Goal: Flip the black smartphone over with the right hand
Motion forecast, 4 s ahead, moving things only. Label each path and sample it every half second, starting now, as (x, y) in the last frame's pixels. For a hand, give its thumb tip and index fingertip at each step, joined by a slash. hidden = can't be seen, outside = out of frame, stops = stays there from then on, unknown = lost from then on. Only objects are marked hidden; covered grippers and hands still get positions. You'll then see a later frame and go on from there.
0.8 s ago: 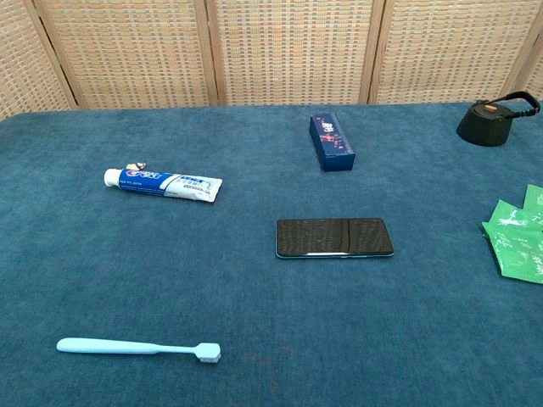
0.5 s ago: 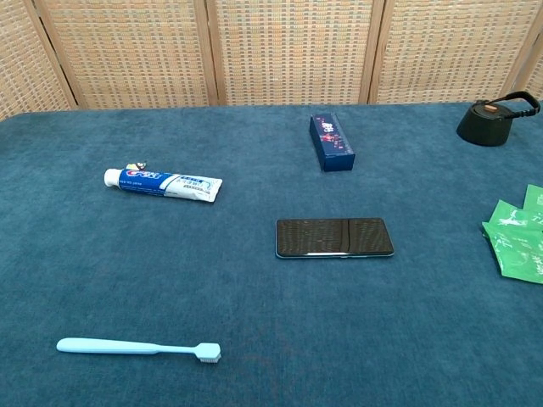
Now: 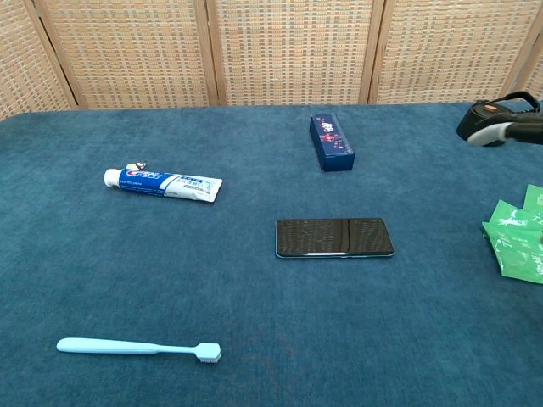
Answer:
black and blue smartphone: (333, 237) (333, 237) (333, 237) (333, 237) (318, 228) (306, 207) (338, 191) (373, 197) (386, 206)
robot hand: (540, 240)/(468, 141) (386, 248)/(339, 173) (334, 262)/(300, 206) (319, 264)/(291, 216) (303, 249)/(280, 201) (296, 218)/(278, 167) (349, 193)/(336, 148) (439, 174)/(430, 127) (494, 161)/(486, 108)

